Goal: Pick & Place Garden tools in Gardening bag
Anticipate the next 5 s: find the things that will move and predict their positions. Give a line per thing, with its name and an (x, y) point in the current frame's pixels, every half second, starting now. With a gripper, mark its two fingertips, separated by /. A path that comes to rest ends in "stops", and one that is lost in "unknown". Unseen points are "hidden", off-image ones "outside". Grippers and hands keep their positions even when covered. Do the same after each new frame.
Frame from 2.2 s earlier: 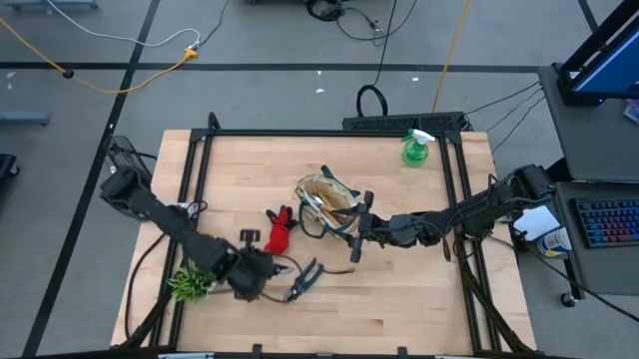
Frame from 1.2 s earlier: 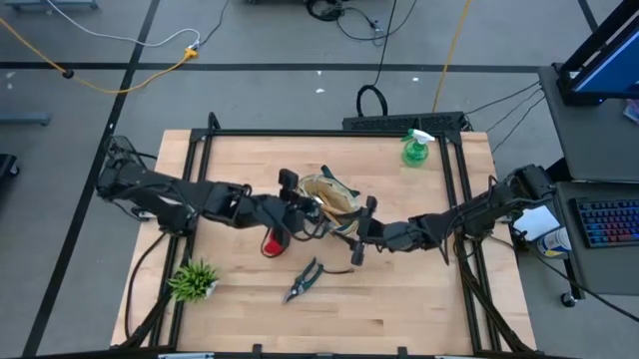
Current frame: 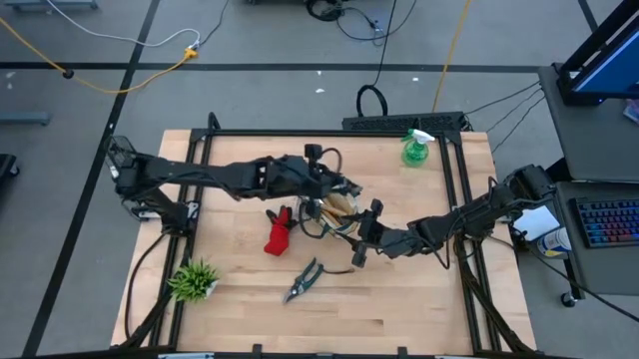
dark-handled garden snips: (343, 187) (337, 189) (337, 194) (344, 203) (338, 204) (326, 205) (323, 207) stops
robot's left gripper: (340, 174)/(340, 179) (325, 182)/(325, 187) (326, 190)/(325, 195) (342, 194)/(341, 198) (330, 191)/(328, 195) (323, 196)/(321, 200) (323, 201)/(321, 205) (322, 192)/(317, 200) (323, 193)/(319, 202) (314, 187)/(312, 198) (289, 187)/(288, 200)

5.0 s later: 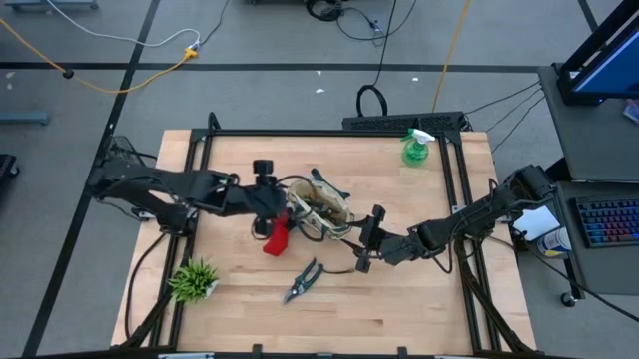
robot's left gripper: (289, 187)/(288, 200) (274, 199)/(274, 212) (263, 208)/(264, 221) (260, 211)/(262, 224) stops
robot's right gripper: (341, 239)/(346, 225) (342, 246)/(346, 231) (339, 254)/(341, 238) (330, 267)/(328, 250) (325, 275)/(321, 258) (311, 286)/(305, 271) (311, 286)/(305, 272) (319, 283)/(313, 270) (323, 280)/(317, 267) (324, 283)/(320, 275) (323, 283)/(322, 280)

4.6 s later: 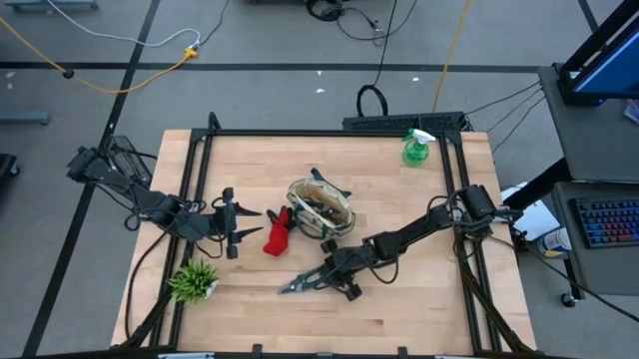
green pruning shears: (303, 282) (303, 278) (299, 276) (294, 250) (297, 216) (305, 195) (314, 178) (318, 187) (320, 205) (324, 208) (326, 211)
robot's right gripper: (323, 282)/(320, 275) (323, 283)/(322, 280) (319, 282)/(318, 279) (314, 261)/(313, 257) (314, 227)/(314, 222) (315, 196)/(316, 192) (325, 190)/(327, 187) (325, 207)/(326, 203) (336, 219)/(337, 215) (337, 225)/(338, 222) (335, 226)/(337, 218)

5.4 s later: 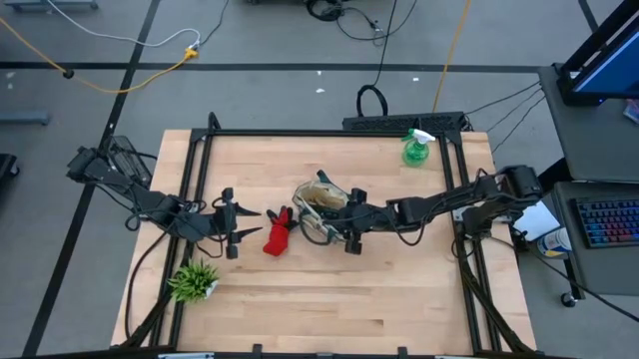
robot's right gripper: (333, 227)/(335, 215) (332, 223)/(334, 211) (335, 211)/(337, 199) (354, 172)/(362, 162) (370, 152)/(381, 146) (387, 149)/(397, 146) (388, 148)/(398, 148) (392, 146)/(402, 147) (391, 143)/(400, 144) (397, 140)/(406, 142) (402, 137)/(411, 138)

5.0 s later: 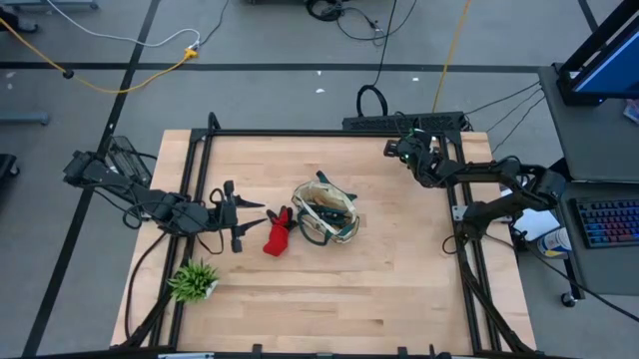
green spray bottle: (413, 147) (404, 147) (394, 147) (373, 156) (360, 163) (350, 176) (343, 198) (342, 207) (344, 205) (343, 203) (337, 198)
robot's right gripper: (402, 137)/(411, 138) (404, 138)/(406, 138) (386, 142)/(386, 142) (357, 162)/(357, 162) (344, 176)/(345, 175) (338, 184)/(339, 183) (329, 210)/(330, 210) (329, 209)/(329, 209) (334, 210)/(335, 210) (329, 219)/(329, 219) (328, 210)/(329, 209)

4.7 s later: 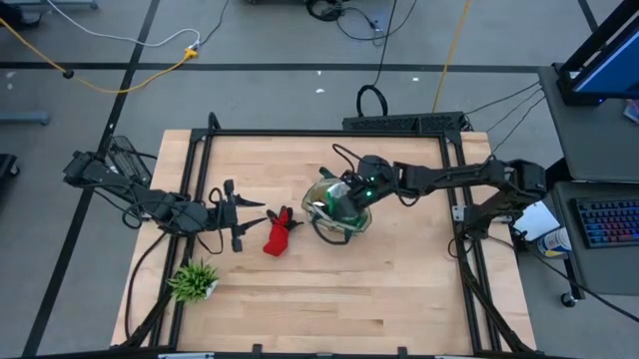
robot's left gripper: (266, 205)/(268, 217) (266, 205)/(268, 217) (267, 199)/(269, 212) (285, 187)/(288, 198) (310, 176)/(314, 187) (312, 168)/(315, 179) (305, 168)/(307, 178) (307, 175)/(307, 178) stops
robot's right gripper: (329, 214)/(330, 214) (326, 208)/(328, 206) (332, 193)/(332, 189) (332, 184)/(334, 179) (334, 186)/(336, 181) (336, 186)/(338, 181) (339, 189)/(342, 184) (351, 182)/(355, 177) (361, 190)/(365, 185) (359, 206)/(364, 200) (362, 198)/(367, 194)

